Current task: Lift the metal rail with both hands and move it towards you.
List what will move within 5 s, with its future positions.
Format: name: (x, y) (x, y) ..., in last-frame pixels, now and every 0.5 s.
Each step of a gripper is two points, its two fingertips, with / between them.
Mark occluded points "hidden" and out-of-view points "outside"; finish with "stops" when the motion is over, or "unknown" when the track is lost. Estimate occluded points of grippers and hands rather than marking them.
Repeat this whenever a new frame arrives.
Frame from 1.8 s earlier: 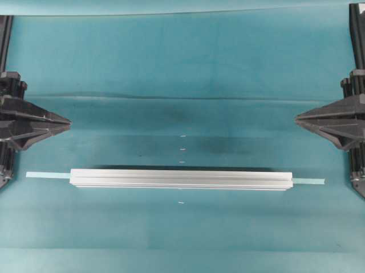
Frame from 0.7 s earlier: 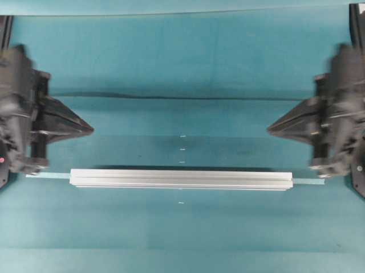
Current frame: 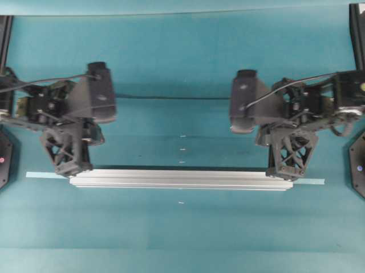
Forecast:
robot's left gripper: (117, 142)/(117, 142) (120, 147)/(120, 147) (120, 137)/(118, 169) (117, 136)/(115, 175) (119, 142)/(119, 179) (119, 146)/(119, 182) (122, 155)/(122, 191) (121, 157)/(121, 192) (117, 160)/(117, 194) (120, 161)/(120, 195) (120, 173)/(120, 185)
robot's right gripper: (254, 148)/(254, 148) (252, 154)/(252, 154) (255, 176)/(255, 139) (253, 181)/(253, 142) (249, 193)/(248, 155) (249, 195)/(248, 159) (247, 196)/(247, 159) (246, 196)/(246, 160) (247, 201)/(246, 166) (247, 201)/(246, 167) (246, 190)/(246, 177)

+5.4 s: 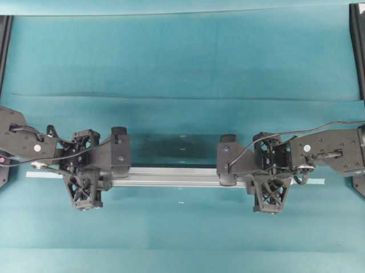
silver metal rail: (181, 177) (182, 176) (183, 162) (184, 145) (184, 134) (184, 131) (184, 137) (184, 147) (184, 157) (185, 162) (184, 162)
robot's left gripper: (120, 173)/(120, 185) (123, 171)/(123, 183) (115, 156)/(116, 169) (102, 137)/(102, 153) (84, 122)/(86, 139) (87, 119)/(88, 137) (88, 121)/(89, 138) (98, 139)/(99, 153) (110, 149)/(111, 162) (119, 156)/(120, 168) (119, 156)/(120, 167)
robot's right gripper: (245, 189)/(245, 176) (248, 188)/(248, 175) (259, 173)/(260, 158) (272, 162)/(272, 145) (283, 154)/(284, 136) (285, 154)/(287, 135) (282, 154)/(284, 135) (259, 163)/(261, 147) (252, 170)/(253, 156) (248, 174)/(249, 161) (244, 175)/(245, 163)

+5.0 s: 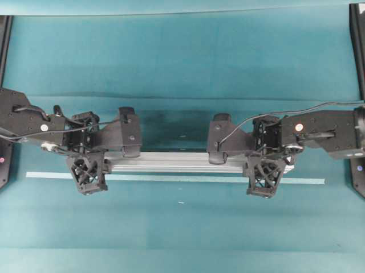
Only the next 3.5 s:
robot's left gripper: (119, 156)/(120, 167) (122, 158)/(123, 169) (124, 161)/(125, 173) (124, 161)/(125, 172) (124, 160)/(125, 171) (124, 159)/(125, 171) (123, 146)/(129, 175) (122, 143)/(128, 174)
robot's right gripper: (244, 175)/(245, 163) (244, 179)/(244, 166) (244, 180)/(245, 168) (243, 179)/(244, 167) (242, 178)/(242, 166) (240, 178)/(241, 166) (235, 187)/(238, 154) (233, 189)/(237, 156)

